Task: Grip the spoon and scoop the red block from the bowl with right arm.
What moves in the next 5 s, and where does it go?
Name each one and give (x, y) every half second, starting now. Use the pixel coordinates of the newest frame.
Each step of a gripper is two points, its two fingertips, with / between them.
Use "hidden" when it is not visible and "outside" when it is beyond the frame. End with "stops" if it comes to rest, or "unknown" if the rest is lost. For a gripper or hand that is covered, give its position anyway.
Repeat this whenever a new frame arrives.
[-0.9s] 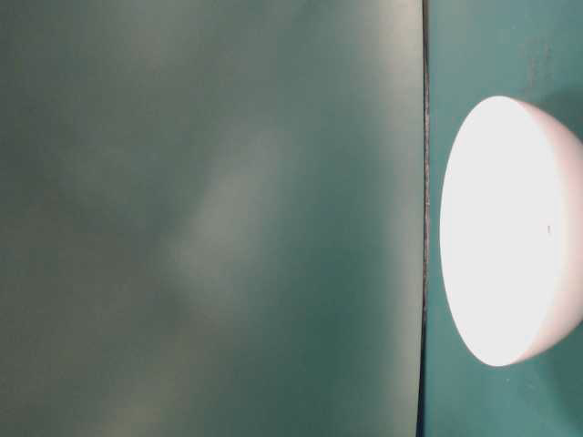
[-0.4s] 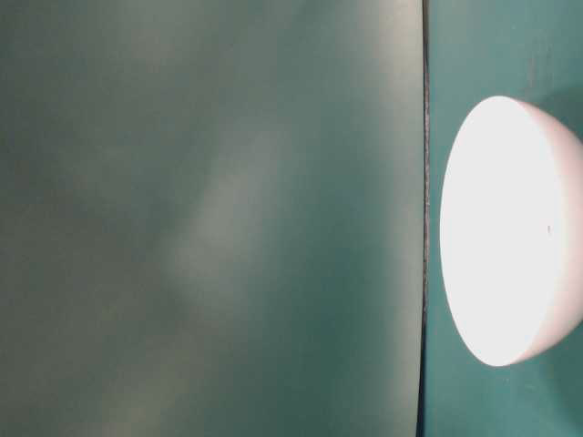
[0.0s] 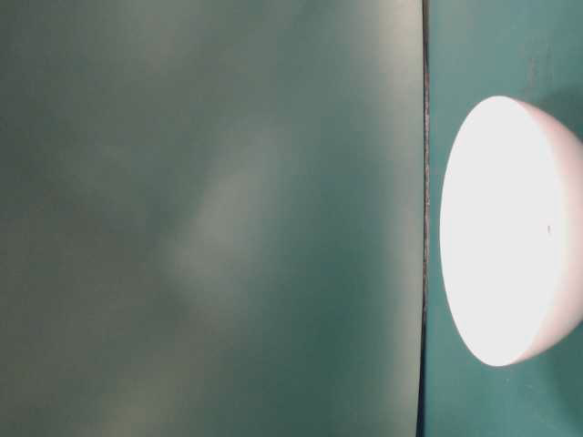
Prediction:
red plastic spoon: hidden hidden hidden hidden hidden hidden (394, 118) (450, 126) (508, 135) (515, 168) (506, 199)
small red block: (559, 231) (559, 231) (559, 231) (559, 231) (559, 231) (559, 231) (559, 231) (559, 231) (559, 231) (538, 256) (526, 273)
robot's right gripper: outside outside outside outside outside outside outside (362, 32)/(377, 40) (443, 89)/(444, 91) (458, 119)/(447, 117) (445, 165)/(434, 157)

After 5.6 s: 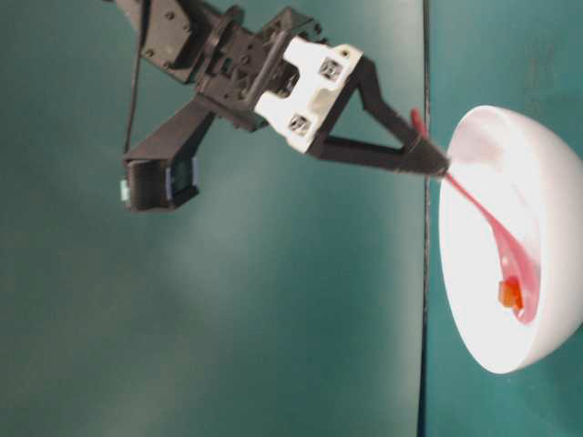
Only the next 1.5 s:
red plastic spoon: (496, 238) (414, 185) (232, 191) (232, 191)
small red block: (511, 294) (424, 244) (238, 247) (239, 247)
robot's right gripper: (439, 180)/(429, 170) (362, 111)/(359, 111) (171, 103)/(193, 108) (173, 103)/(195, 108)

